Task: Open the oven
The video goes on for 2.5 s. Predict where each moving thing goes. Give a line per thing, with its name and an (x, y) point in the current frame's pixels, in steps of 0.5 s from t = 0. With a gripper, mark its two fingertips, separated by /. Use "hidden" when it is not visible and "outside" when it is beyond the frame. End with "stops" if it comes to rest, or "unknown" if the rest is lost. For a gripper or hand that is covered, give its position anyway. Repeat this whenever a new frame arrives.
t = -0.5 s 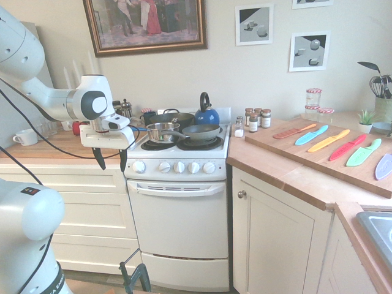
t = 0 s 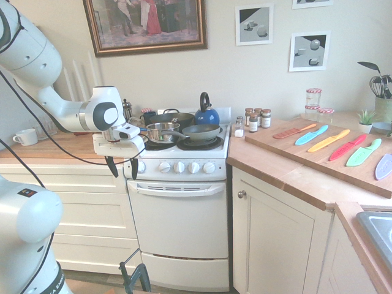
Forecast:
white oven door: (180, 219) (180, 219) (180, 219) (180, 220) (178, 224) (173, 238)
robot gripper: (116, 177)/(135, 179) (147, 190)/(164, 193) (158, 189)/(173, 192) (162, 189)/(178, 192) (162, 204)/(179, 206) (160, 243)/(178, 247)

